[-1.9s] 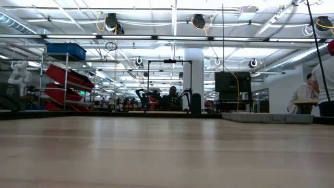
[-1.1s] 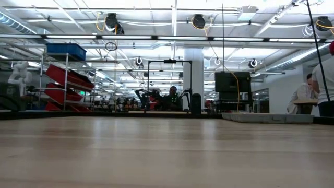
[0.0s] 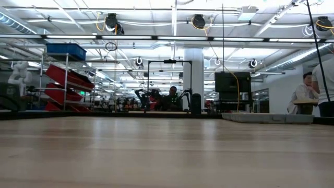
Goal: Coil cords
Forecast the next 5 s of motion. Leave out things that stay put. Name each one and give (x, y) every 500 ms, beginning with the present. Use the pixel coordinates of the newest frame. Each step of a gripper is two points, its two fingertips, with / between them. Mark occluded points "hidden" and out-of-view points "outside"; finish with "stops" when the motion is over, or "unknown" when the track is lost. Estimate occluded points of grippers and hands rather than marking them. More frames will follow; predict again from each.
gray cord: (184, 2) (185, 15) (176, 12) (171, 8) (166, 7) (189, 25) (199, 22) (203, 14) hidden hidden hidden

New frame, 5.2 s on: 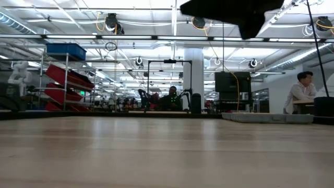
gray cord: hidden hidden hidden (86, 21) (116, 19) (131, 36) (110, 34) (111, 32) (115, 33) (120, 33) (123, 33)
right gripper: (181, 9)/(175, 0) (159, 19)/(147, 7) (153, 17)/(145, 7) (148, 20)/(139, 10) (144, 14)/(135, 4) (141, 13)/(132, 4) (137, 11)/(133, 5) (140, 14)/(130, 3) (137, 14)/(130, 5) (135, 14)/(130, 7) (134, 15)/(129, 8)

